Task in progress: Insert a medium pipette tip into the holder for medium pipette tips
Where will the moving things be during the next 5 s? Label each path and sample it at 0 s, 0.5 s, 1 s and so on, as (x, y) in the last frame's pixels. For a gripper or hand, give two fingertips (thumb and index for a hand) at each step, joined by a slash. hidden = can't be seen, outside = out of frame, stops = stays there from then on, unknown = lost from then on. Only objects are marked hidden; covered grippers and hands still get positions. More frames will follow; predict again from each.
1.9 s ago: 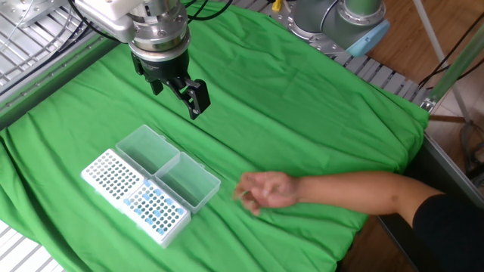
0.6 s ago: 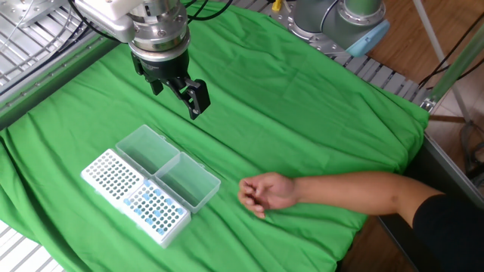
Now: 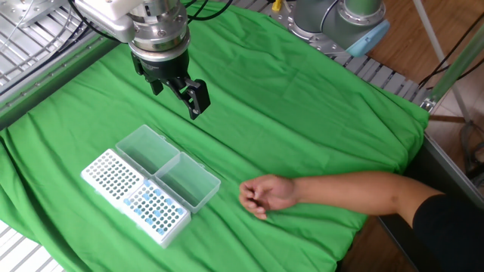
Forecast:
human hand: (246, 184)/(245, 200) (248, 188)/(245, 201) (252, 205)/(252, 201) (254, 213)/(254, 203) (256, 220)/(256, 207) (256, 220)/(256, 207) (246, 202)/(250, 190) (241, 199)/(248, 188) stops
gripper: (194, 113)/(161, 91) (194, 113)/(161, 91) (180, 108)/(179, 108) (180, 112)/(179, 112) (178, 113)/(178, 113) (178, 114)/(177, 113) (184, 117)/(178, 114) (181, 127)/(175, 124) (190, 129)/(170, 121) stops

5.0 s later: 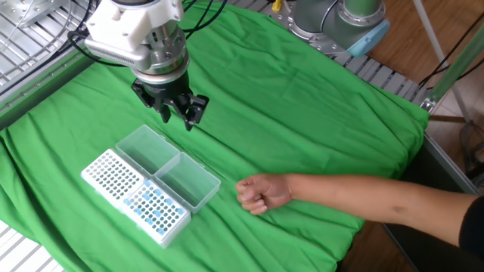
human hand: (240, 199)/(247, 188) (240, 199)/(247, 188) (241, 200)/(247, 189) (245, 206)/(249, 195) (249, 213)/(250, 201) (251, 217)/(250, 205) stops
gripper: (191, 126)/(169, 119) (193, 132)/(168, 125) (199, 132)/(172, 124) (186, 147)/(160, 140) (179, 175)/(153, 167) (180, 181)/(157, 173) (180, 192)/(160, 183) (181, 205)/(163, 195) (184, 213)/(168, 204) (186, 216)/(172, 207) (186, 217)/(174, 209)

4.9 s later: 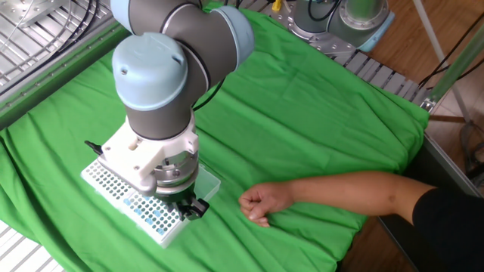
white box of blue pipette tips with clear lid: (171, 199) (171, 199) (171, 199) (172, 198) (173, 197) (173, 196) (173, 196) (173, 196) (173, 196) (177, 199) (180, 203)
blue pipette tip: (160, 231) (160, 231) (160, 231) (162, 230) (164, 229) (165, 229) (165, 229) (165, 229) (165, 229) (169, 233) (173, 236)
human hand: (251, 218)/(250, 205) (251, 218)/(250, 205) (251, 218)/(250, 205) (251, 218)/(250, 205) (251, 218)/(250, 205) (251, 218)/(250, 205) (249, 215)/(246, 203) (243, 210)/(237, 199) (219, 193)/(210, 182) (177, 169)/(168, 165) (182, 181)/(174, 175)
gripper: (186, 217)/(174, 209) (184, 217)/(176, 212) (181, 215)/(180, 215) (182, 212)/(181, 212) (181, 209)/(181, 209) (179, 203)/(178, 202) (173, 197)/(173, 197) (153, 186)/(153, 185) (124, 164)/(124, 164) (117, 159)/(117, 159) (106, 156)/(105, 156)

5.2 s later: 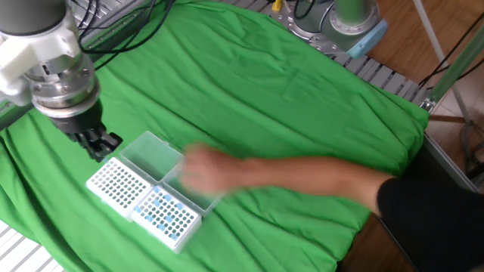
blue pipette tip: (102, 163) (93, 166) (95, 165) (102, 160) (105, 159) (108, 158) (110, 157) (111, 157) (113, 160) (113, 160) hidden
gripper: (101, 157)/(101, 156) (88, 161)/(87, 161) (87, 161)/(87, 161) (95, 156)/(95, 156) (102, 151)/(102, 151) (105, 150)/(105, 150) (106, 151)/(106, 151) (106, 152)/(105, 152) (114, 154)/(103, 150) (117, 154)/(104, 150) (124, 168)/(113, 163)

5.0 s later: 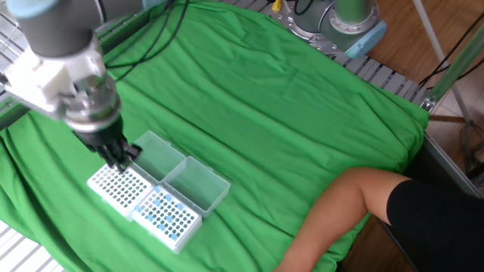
gripper: (125, 169)/(114, 164) (146, 195)/(137, 188) (166, 230)/(156, 221) (174, 250)/(165, 240) (176, 244)/(166, 233) (178, 242)/(169, 232) (180, 241)/(171, 232) (177, 236)/(176, 235) (176, 231)/(176, 231) (175, 225)/(175, 225) (174, 228)/(173, 227)

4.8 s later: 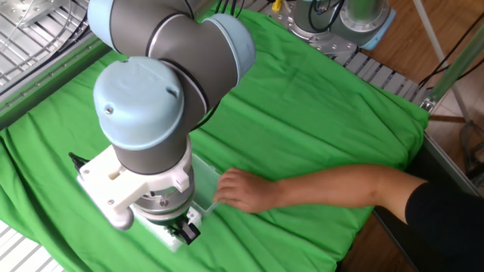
white pipette tip holder with clear lid, mostly empty: hidden hidden hidden (136, 173) (136, 173) (134, 166) (130, 160) (127, 166) (126, 168) stops
blue pipette tip: hidden hidden hidden hidden hidden (110, 159) (106, 162) (107, 174) (108, 180) (110, 183) (112, 185)
blue pipette tip: hidden hidden hidden hidden hidden hidden (88, 166) (95, 161) (98, 159) hidden hidden
human hand: (220, 201)/(214, 199) (221, 201)/(215, 199) (220, 191)/(213, 187) (219, 174)/(208, 165) (189, 153)/(175, 152) (172, 142)/(157, 140) (156, 132)/(138, 126) (137, 135)/(117, 131) (142, 140)/(122, 135) (172, 150)/(155, 142) (201, 160)/(188, 148)
gripper: (175, 226)/(174, 225) (172, 229)/(172, 228) (173, 223)/(173, 223) (164, 213)/(164, 213) (128, 195)/(128, 195) (90, 172)/(90, 172) (87, 156)/(87, 156) (94, 151)/(94, 151) (99, 151)/(99, 151) (105, 148)/(104, 148) (112, 155)/(111, 154)

